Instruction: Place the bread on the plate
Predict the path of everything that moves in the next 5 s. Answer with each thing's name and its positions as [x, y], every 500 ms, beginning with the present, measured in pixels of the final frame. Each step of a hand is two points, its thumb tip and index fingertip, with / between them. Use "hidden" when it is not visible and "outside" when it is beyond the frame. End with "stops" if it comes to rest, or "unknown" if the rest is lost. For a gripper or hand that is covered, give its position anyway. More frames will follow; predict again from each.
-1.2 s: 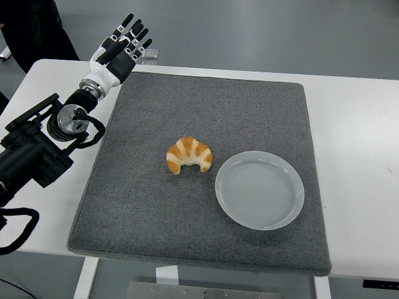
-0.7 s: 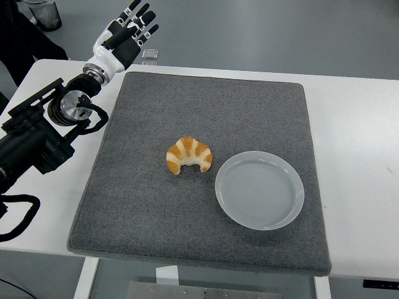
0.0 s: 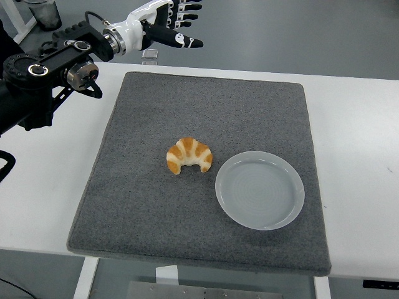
croissant bread: [190, 154] [190, 154] [190, 154] [190, 154] [190, 154] [188, 152] [184, 148] [188, 127] [205, 85] [245, 77] [287, 127]
black and white robot hand: [202, 44]/[201, 7] [198, 119]/[232, 78] [190, 155]/[227, 122] [186, 169]/[222, 138] [187, 171]/[219, 148] [191, 165]/[214, 155] [193, 160]/[207, 156] [197, 138]/[212, 135] [215, 96]/[232, 94] [255, 92]/[274, 89] [294, 143]/[316, 145]

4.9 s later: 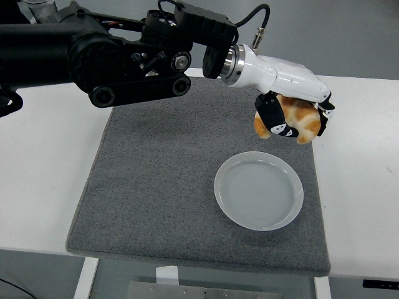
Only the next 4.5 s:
croissant bread: [289, 117] [280, 164] [262, 179] [254, 187] [248, 189] stops
black and white robot hand: [297, 134]/[319, 135] [286, 178]/[305, 181] [268, 191]/[286, 194] [260, 198]/[276, 201] [254, 201]/[270, 203] [256, 206]/[305, 188] [294, 142]/[339, 90] [259, 57]/[266, 9] [193, 24]/[180, 0] [133, 9]/[120, 1]

